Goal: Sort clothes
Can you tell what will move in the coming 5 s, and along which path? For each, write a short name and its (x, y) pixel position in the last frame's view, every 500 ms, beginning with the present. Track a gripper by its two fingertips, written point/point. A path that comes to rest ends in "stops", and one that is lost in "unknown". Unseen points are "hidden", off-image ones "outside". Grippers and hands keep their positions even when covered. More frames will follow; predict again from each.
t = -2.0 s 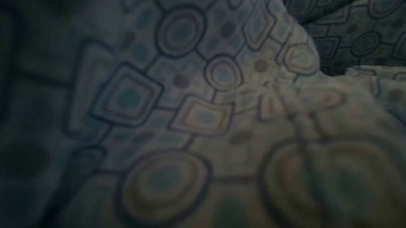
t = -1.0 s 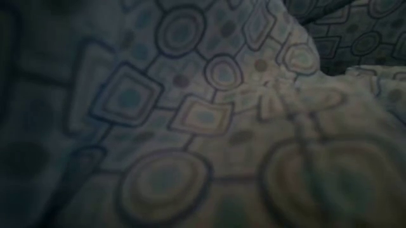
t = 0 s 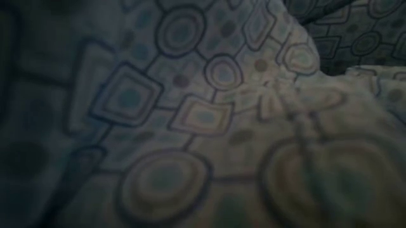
white patterned cloth: (203, 113) (203, 113) (203, 113) (203, 112) (203, 112) (204, 111) (206, 108) (239, 75) (250, 70) (248, 62) (250, 62)
blue fleece garment: hidden hidden hidden hidden hidden hidden hidden (60, 87) (60, 87) (62, 79) (62, 79)

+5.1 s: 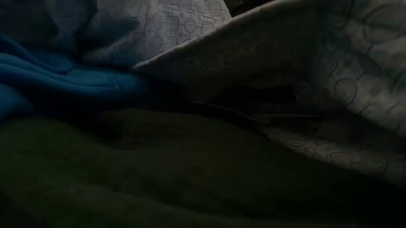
white patterned cloth: (251, 62) (251, 62) (241, 49) (225, 39) (217, 28) (203, 24) (190, 20) (175, 35) (173, 41) stops
left gripper: outside outside outside outside (158, 6)/(155, 1) (152, 6)/(150, 1) (147, 5)/(144, 1) (146, 13)/(141, 7) (140, 23)/(135, 17) (144, 24)/(137, 18) (151, 17)/(153, 9)
right gripper: outside outside outside outside outside outside outside (166, 23)/(167, 15) (169, 26)/(177, 8) (192, 9)/(198, 2) (222, 11)/(227, 5)

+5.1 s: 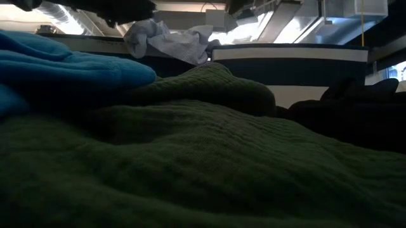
white patterned cloth: (173, 42) (173, 42) (171, 44) (176, 55) hidden hidden hidden hidden hidden hidden hidden
blue fleece garment: (63, 72) (63, 72) (63, 72) (63, 72) (63, 72) (63, 72) (63, 72) (63, 72) (63, 72) (53, 67) (29, 46)
left gripper: (153, 16)/(156, 7) (198, 49)/(187, 51) (177, 42)/(167, 42) (152, 56)/(140, 56) (133, 61)/(121, 61) (128, 51)/(116, 51) (136, 16)/(107, 14) (120, 18)/(95, 14) (64, 42)/(54, 42) (16, 54)/(3, 57) outside
right gripper: (228, 13)/(233, 6) (265, 21)/(269, 13) outside outside outside outside outside (264, 16)/(268, 9) (256, 37)/(262, 26) (260, 33)/(267, 18) (265, 28)/(272, 15)

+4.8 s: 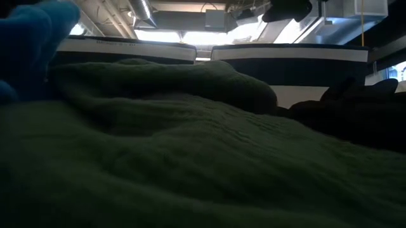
blue fleece garment: (29, 49) (30, 41) (69, 20) (112, 11) (142, 20) (145, 27) hidden hidden hidden hidden hidden
left gripper: outside outside outside outside outside (148, 27)/(136, 27) (143, 60)/(130, 60) (145, 40)/(125, 39) (148, 20)/(120, 19) (152, 17)/(122, 16) (159, 39)/(134, 39)
right gripper: (263, 20)/(270, 9) (268, 39)/(275, 25) outside outside outside outside outside outside outside outside outside

